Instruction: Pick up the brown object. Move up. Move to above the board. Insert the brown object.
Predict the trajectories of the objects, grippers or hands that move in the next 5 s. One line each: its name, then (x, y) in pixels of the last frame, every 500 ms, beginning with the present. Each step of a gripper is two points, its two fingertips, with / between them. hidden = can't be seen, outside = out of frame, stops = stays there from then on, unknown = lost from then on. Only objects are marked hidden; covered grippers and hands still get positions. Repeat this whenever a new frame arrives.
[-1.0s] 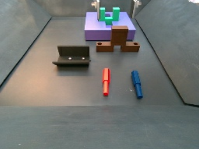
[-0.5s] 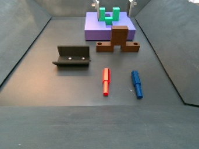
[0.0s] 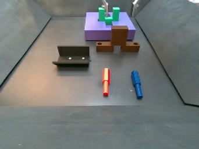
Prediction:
brown T-shaped block: (118, 40) (118, 40) (118, 40) (118, 40) (117, 40) (117, 40) (118, 39) (118, 38) (120, 26) hidden hidden
gripper: (107, 16)/(130, 16) (107, 23)/(129, 23) (108, 28)/(129, 28) (107, 34)/(127, 33) (110, 35)/(123, 35) (113, 35)/(122, 35) (113, 34)/(122, 34) (114, 33)/(123, 33) (116, 21)/(125, 21) outside outside

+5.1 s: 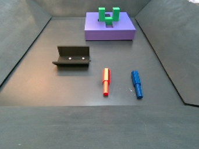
brown T-shaped block: hidden hidden hidden hidden (113, 0) (111, 0) (110, 1) (110, 5) (109, 11) (109, 14) (109, 16)
gripper: outside outside outside outside outside outside outside outside (108, 0)/(108, 2) (107, 5)/(108, 7) (107, 5)/(108, 7)

